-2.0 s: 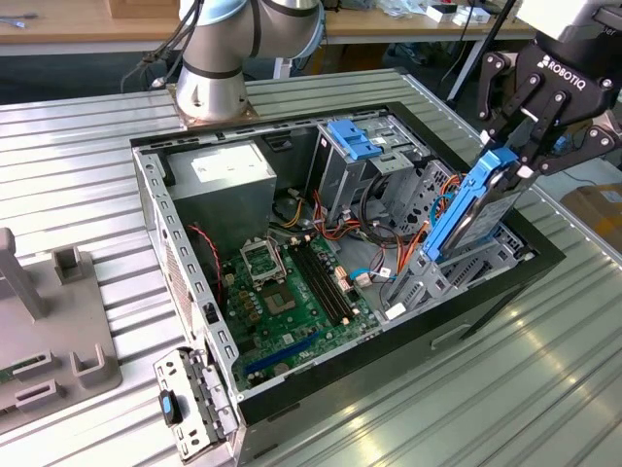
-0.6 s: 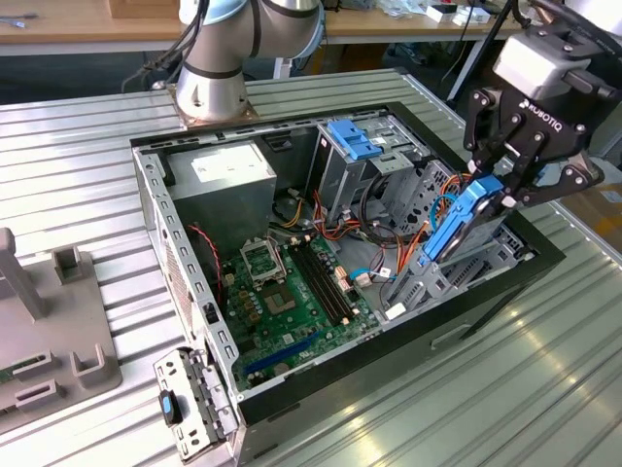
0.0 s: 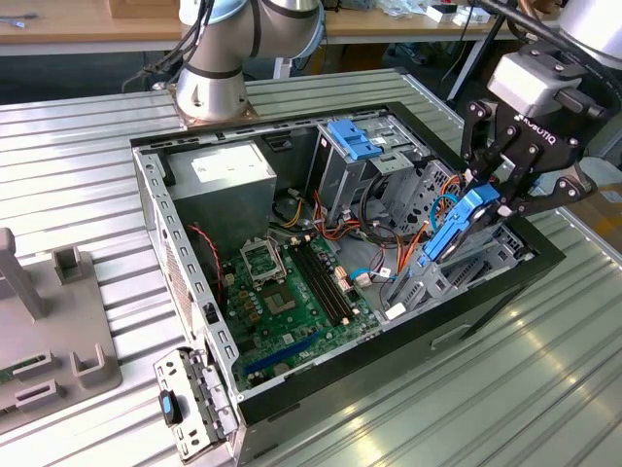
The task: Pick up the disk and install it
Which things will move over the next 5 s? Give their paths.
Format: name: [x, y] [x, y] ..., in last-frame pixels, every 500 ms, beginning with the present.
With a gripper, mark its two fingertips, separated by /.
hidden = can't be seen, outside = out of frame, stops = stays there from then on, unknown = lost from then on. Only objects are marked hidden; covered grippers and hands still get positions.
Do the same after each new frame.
hard disk in blue caddy: [464, 236] [462, 238] [460, 242] [458, 245] [457, 246] [456, 247] [456, 248] [457, 247] [457, 247] [458, 246] [461, 243]
gripper: [471, 203]/[489, 220] [469, 206]/[486, 224] [465, 211]/[483, 229] [463, 214]/[480, 232] [462, 216]/[479, 233] [461, 213]/[482, 235] [460, 213]/[482, 235] [462, 216]/[479, 233] [462, 216]/[479, 233] [467, 210]/[484, 227] [469, 208]/[486, 225]

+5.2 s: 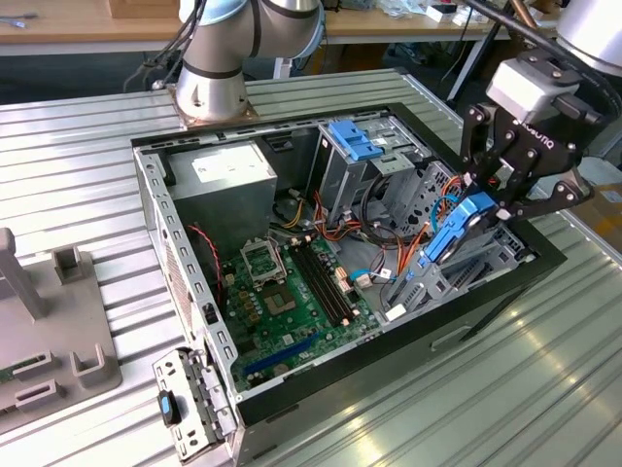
hard disk in blue caddy: [462, 241] [472, 227] [485, 208] [503, 187] [518, 170] [523, 165] [515, 173] [509, 179] [503, 188] [499, 193] [495, 199]
gripper: [472, 203]/[489, 220] [485, 185]/[503, 203] [502, 161]/[523, 179] [521, 136]/[544, 154] [540, 111]/[565, 129] [537, 116]/[562, 134] [529, 118]/[551, 137] [523, 127]/[545, 146] [516, 140]/[537, 159] [510, 148]/[531, 166] [506, 153]/[526, 172]

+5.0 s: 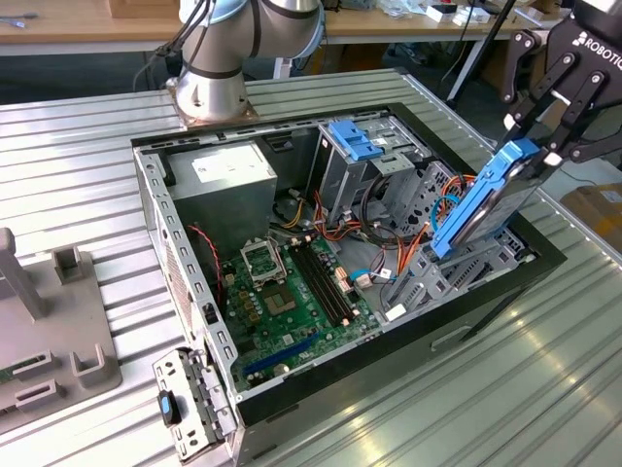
hard disk in blue caddy: [495, 199] [491, 203] [487, 206] [483, 210] [479, 216] [475, 222] [472, 228] [467, 234] [463, 239] [460, 244] [457, 249]
gripper: [506, 153]/[526, 172] [503, 157]/[523, 175] [500, 161]/[520, 180] [497, 166]/[516, 184] [493, 170]/[513, 189] [488, 178]/[507, 196] [481, 187]/[499, 206] [476, 195]/[493, 213] [469, 203]/[486, 221] [465, 209]/[482, 227] [462, 214]/[478, 232]

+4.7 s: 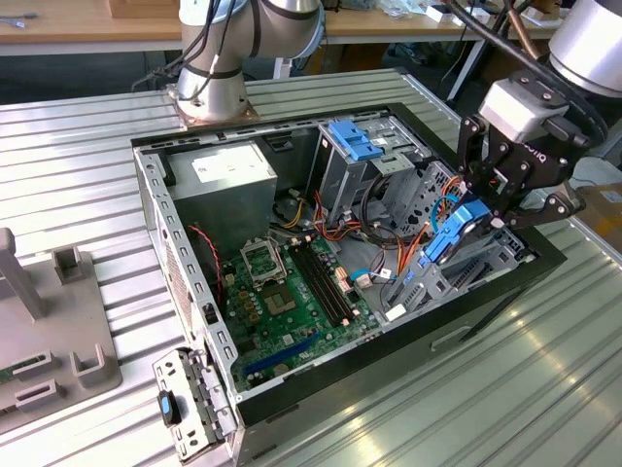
hard disk in blue caddy: [459, 246] [456, 250] [454, 254] [451, 258] [443, 268] [438, 273] stops
gripper: [464, 211]/[480, 229] [460, 216]/[476, 234] [456, 222]/[472, 240] [453, 228]/[468, 245] [451, 226]/[470, 247] [451, 225]/[471, 248] [453, 224]/[472, 246] [455, 220]/[475, 242] [455, 220]/[474, 241] [453, 217]/[473, 238] [452, 214]/[471, 235]

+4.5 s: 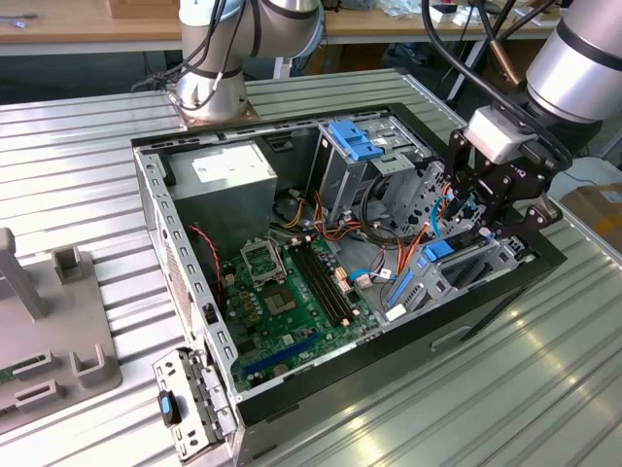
gripper: [453, 217]/[473, 238] [452, 214]/[471, 235] [455, 213]/[474, 234] [455, 213]/[474, 234] [455, 213]/[474, 234] [461, 211]/[480, 231] [477, 205]/[496, 225] [479, 202]/[499, 222] [484, 195]/[504, 215] [485, 194]/[507, 213] [488, 190]/[509, 209]

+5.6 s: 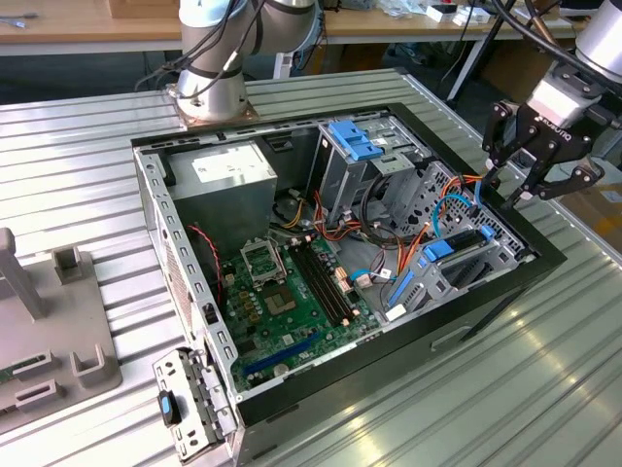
gripper: [490, 184]/[511, 202] [493, 179]/[514, 197] [493, 179]/[515, 197] [494, 179]/[516, 196] [498, 178]/[520, 194] stops

